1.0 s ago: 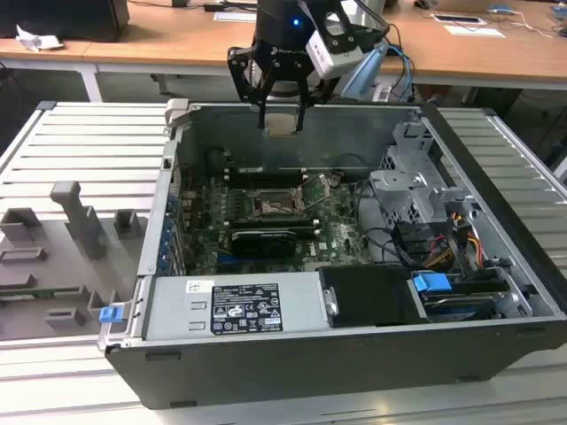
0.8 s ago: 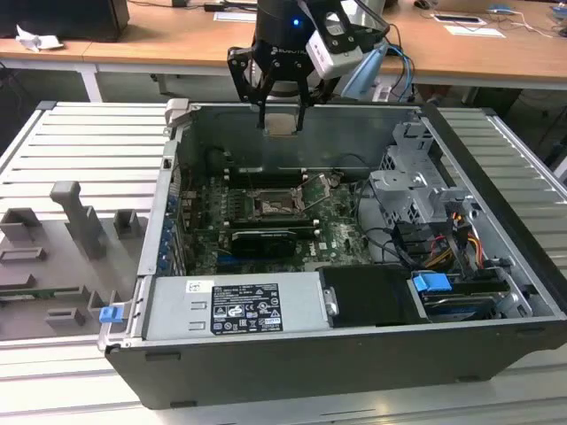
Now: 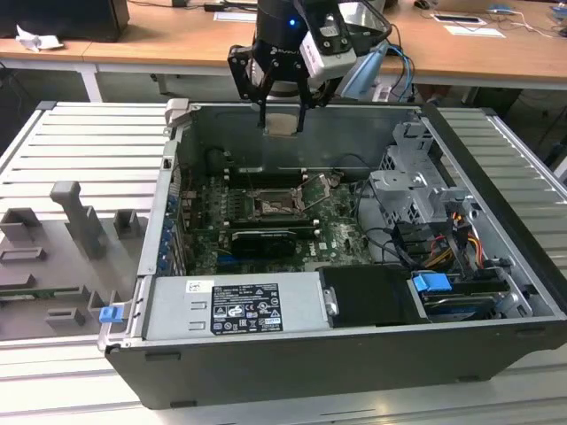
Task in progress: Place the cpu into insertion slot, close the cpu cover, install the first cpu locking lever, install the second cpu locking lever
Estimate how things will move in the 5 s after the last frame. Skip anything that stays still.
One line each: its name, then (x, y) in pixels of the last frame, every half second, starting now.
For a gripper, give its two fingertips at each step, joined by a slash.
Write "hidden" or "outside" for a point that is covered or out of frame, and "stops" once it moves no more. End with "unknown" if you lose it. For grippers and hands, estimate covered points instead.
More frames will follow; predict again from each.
gripper: (298, 131)/(265, 128) (299, 133)/(267, 128) (300, 134)/(269, 127) (301, 135)/(270, 127) (301, 136)/(271, 126) (302, 137)/(273, 126) stops

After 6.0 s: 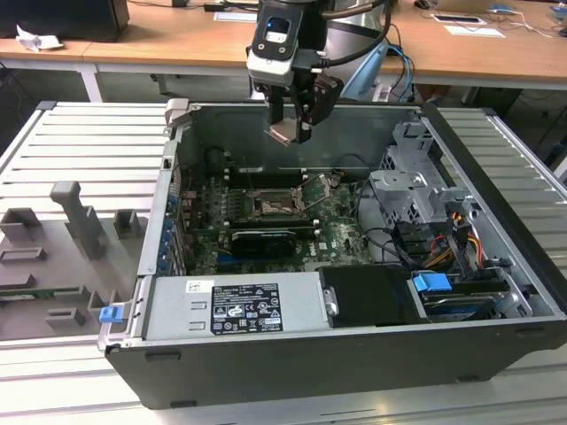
gripper: (302, 143)/(278, 128) (301, 145)/(279, 130) (301, 146)/(280, 130) (301, 147)/(281, 131) (301, 148)/(281, 131) (300, 149)/(282, 132) (300, 150)/(283, 132) (299, 151)/(283, 133) stops

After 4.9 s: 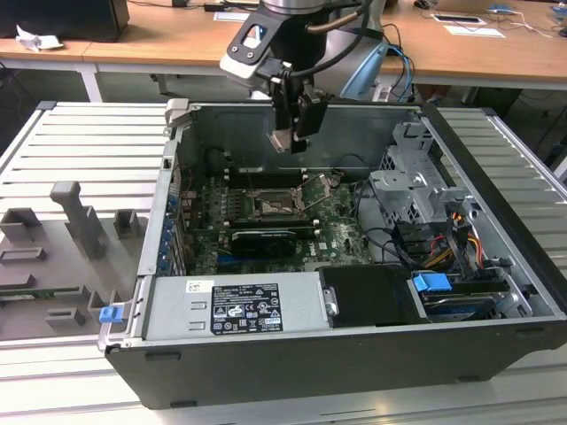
square silver CPU chip: (287, 140) (287, 141) (287, 143) (286, 144) (286, 146) (286, 149) (285, 151) (285, 154) stops
gripper: (297, 154)/(284, 135) (297, 155)/(285, 136) (296, 157)/(286, 137) (294, 158)/(285, 139) (292, 162)/(285, 142) (291, 164)/(286, 144) (291, 167)/(285, 147) stops

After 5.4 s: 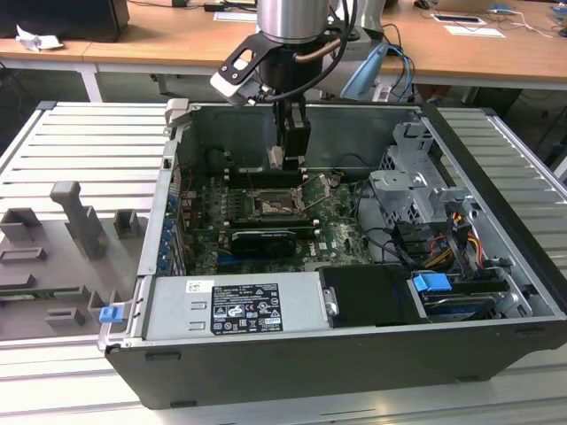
square silver CPU chip: (285, 158) (285, 158) (285, 159) (285, 159) (284, 160) (284, 162) (284, 163) (284, 166) (284, 169) (284, 172) (284, 175)
gripper: (291, 172)/(285, 152) (291, 173)/(285, 153) (290, 173)/(285, 153) (290, 174)/(285, 154) (290, 175)/(285, 155) (290, 177)/(285, 157) (290, 178)/(285, 158) (290, 180)/(284, 160) (290, 182)/(284, 162) (289, 185)/(284, 165) (289, 191)/(283, 171)

